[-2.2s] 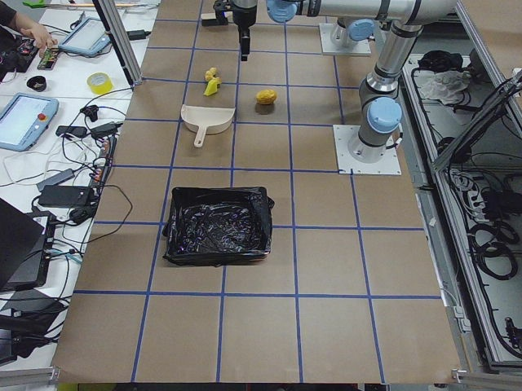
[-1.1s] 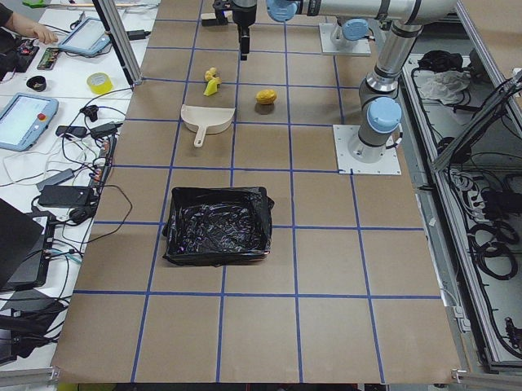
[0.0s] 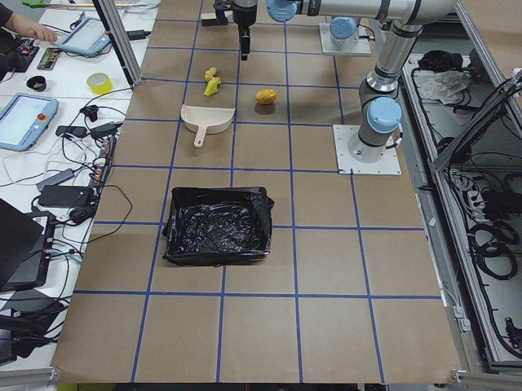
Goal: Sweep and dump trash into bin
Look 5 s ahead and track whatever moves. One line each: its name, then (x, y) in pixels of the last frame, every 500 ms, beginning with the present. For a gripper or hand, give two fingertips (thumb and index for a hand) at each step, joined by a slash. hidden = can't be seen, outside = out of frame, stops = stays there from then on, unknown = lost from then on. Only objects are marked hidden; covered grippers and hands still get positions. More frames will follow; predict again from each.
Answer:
hand brush with black bristles: (222, 16) (222, 16) (220, 16) (218, 26) (216, 39) (214, 52) (216, 80) hidden hidden hidden hidden
curved croissant piece: (211, 75) (211, 75) (211, 75) hidden hidden hidden hidden hidden hidden (217, 123) hidden
yellow sponge piece: (212, 87) (212, 87) (212, 87) hidden hidden hidden (219, 103) (215, 110) (211, 118) (207, 126) hidden
robot's left gripper: (244, 60)/(242, 44) (243, 62)/(242, 46) (236, 76)/(236, 58) (228, 100)/(228, 80) (219, 129)/(220, 109) (205, 140)/(211, 119) (191, 134)/(208, 121) (187, 131)/(208, 122) (187, 129)/(207, 121) (186, 130)/(206, 125) (185, 138)/(206, 136)
robot's right gripper: (240, 13)/(236, 4) (243, 16)/(240, 11) (242, 12)/(241, 10) (232, 23)/(232, 20) (225, 48)/(225, 44) (229, 71)/(230, 68) (236, 92)/(238, 89) (240, 113)/(242, 110) (240, 112)/(242, 109) (247, 88)/(248, 84) (258, 69)/(259, 65)

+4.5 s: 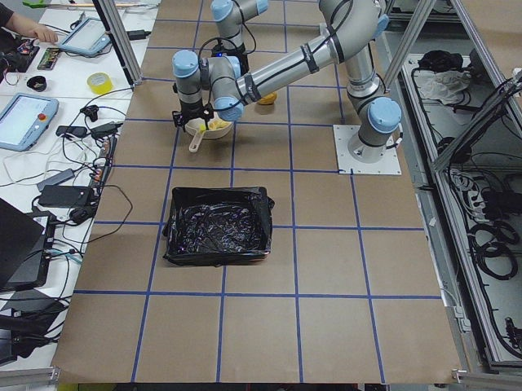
beige dustpan: (207, 128) (204, 128) (200, 127) (197, 127) (216, 126) (235, 124) (247, 123) (260, 121) stops
hand brush with black bristles: hidden hidden hidden (239, 63) (241, 64) (243, 64) (240, 65) (238, 65) (246, 72) (252, 82) (259, 95)
curved croissant piece: (217, 123) hidden hidden hidden hidden hidden hidden (254, 112) stops
human hand: (56, 35)/(56, 42) (57, 38)/(54, 45) (57, 41)/(53, 48) (57, 44)/(51, 52) (57, 43)/(51, 50) stops
robot's left gripper: (186, 130)/(206, 125) (185, 138)/(206, 136) (190, 143)/(210, 141) (198, 144)/(207, 143) (209, 144)/(217, 143) (232, 139)/(240, 139) (251, 137)/(259, 137) (258, 139)/(265, 139) stops
robot's right gripper: (247, 89)/(248, 85) (258, 70)/(259, 66) (263, 66)/(264, 62) (263, 66)/(264, 63) (263, 67)/(263, 63) (262, 67)/(263, 63) (262, 66)/(263, 62) (262, 66)/(263, 62) (266, 71)/(266, 67) (285, 85)/(286, 81) (295, 97)/(295, 93)

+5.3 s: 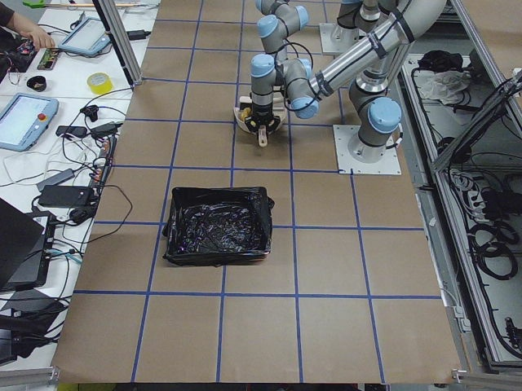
beige dustpan: (260, 121) (260, 121) (260, 121) (260, 121) (259, 121) (259, 121) (258, 121) (251, 121) (245, 122) (239, 123) (236, 151)
hand brush with black bristles: (263, 103) (254, 92) (236, 62) (226, 39) (218, 19) (219, 15) stops
curved croissant piece: (249, 114) (247, 114) (246, 114) (246, 114) (246, 114) (245, 114) (243, 114) (236, 115) (230, 116) (223, 118) (220, 148)
yellow sponge piece: hidden hidden hidden hidden hidden hidden hidden hidden hidden (234, 123) (235, 151)
round orange bread roll: hidden hidden hidden hidden hidden hidden hidden hidden hidden (238, 110) (240, 133)
robot's left gripper: (259, 138)/(266, 138) (259, 138)/(266, 138) (259, 139)/(266, 138) (258, 138)/(266, 138) (258, 138)/(266, 138) (258, 138)/(266, 138) (257, 138)/(265, 138) (255, 139)/(263, 138) (252, 136)/(260, 136) (244, 140)/(252, 139) (235, 153)/(244, 150)
robot's right gripper: (291, 104)/(292, 101) (281, 97)/(282, 94) (267, 68)/(267, 65) (241, 32)/(242, 28) (237, 17)/(238, 15) (238, 16)/(239, 13) (240, 16)/(240, 13) (237, 12)/(238, 4) outside outside outside

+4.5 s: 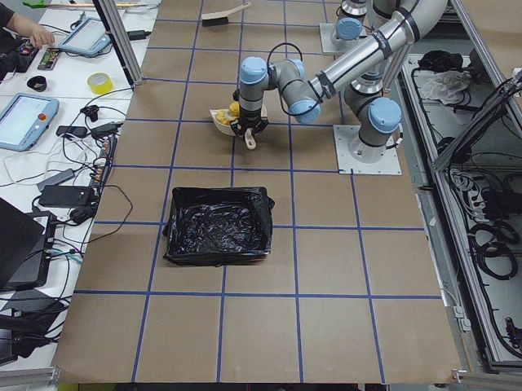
beige dustpan: (239, 122) (236, 150) (233, 178) (229, 206) (225, 227) (220, 231) (215, 231) (212, 230) (211, 229) (211, 229) (212, 215)
curved croissant piece: (223, 117) (220, 147) (216, 178) (212, 208) (211, 225) (214, 221) (216, 212) (219, 205) stops
yellow sponge piece: (234, 122) (235, 150) (235, 178) (236, 206) (234, 225) (227, 227) (218, 224) (212, 224) (212, 233) (212, 241) (212, 246)
round orange bread roll: (238, 109) (240, 132) (242, 155) (244, 177) hidden hidden hidden (249, 218) stops
human hand: (54, 38)/(49, 46) (55, 39)/(50, 49) (57, 40)/(52, 52) (59, 41)/(53, 55) (59, 42)/(52, 55) (59, 44)/(53, 56) (59, 47)/(53, 59) (59, 48)/(54, 60) (59, 46)/(54, 58) stops
robot's left gripper: (244, 140)/(252, 139) (235, 153)/(244, 150) (250, 191)/(259, 185) (259, 232)/(268, 225) (250, 256)/(260, 251) (235, 263)/(247, 261) (214, 256)/(227, 256) (198, 236)/(210, 238) (200, 234)/(212, 237) (200, 229)/(212, 232) (196, 218)/(208, 221)

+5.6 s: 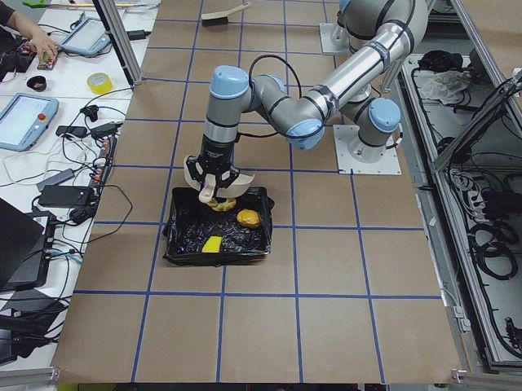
beige dustpan: (218, 181) (211, 142) (206, 117) (201, 110) (196, 109) (191, 109) (188, 111) (184, 112) (192, 116) (200, 119) (207, 122)
human hand: (60, 47)/(55, 59) (61, 39)/(56, 51) (61, 40)/(56, 52) (61, 39)/(57, 52) (63, 38)/(58, 51) (64, 35)/(58, 49) (64, 33)/(57, 45) (64, 30)/(56, 42) (59, 29)/(52, 38) (53, 27)/(47, 35) (48, 25)/(43, 32)
robot's left gripper: (203, 193)/(214, 196) (204, 165)/(214, 166) (202, 139)/(212, 139) (200, 130)/(209, 129) (195, 129)/(203, 128) (190, 133)/(198, 132) (188, 134)/(196, 134) (185, 135)/(193, 135) (192, 135)/(200, 135) (200, 141)/(208, 141) (204, 143)/(212, 142)

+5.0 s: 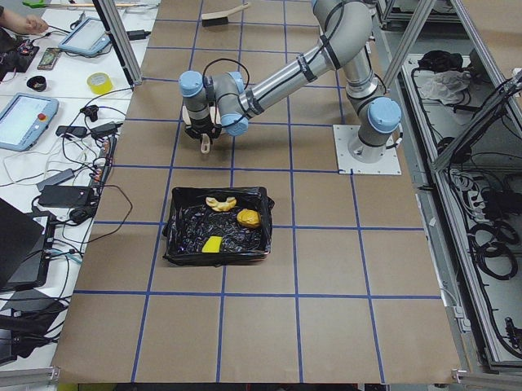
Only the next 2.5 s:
human hand: (47, 25)/(42, 32) (39, 28)/(34, 35) (31, 31)/(26, 38) stops
robot's left gripper: (204, 143)/(212, 142) (197, 138)/(218, 138) (195, 122)/(218, 121) (211, 87)/(233, 80) (227, 67)/(244, 55) (236, 61)/(244, 44)

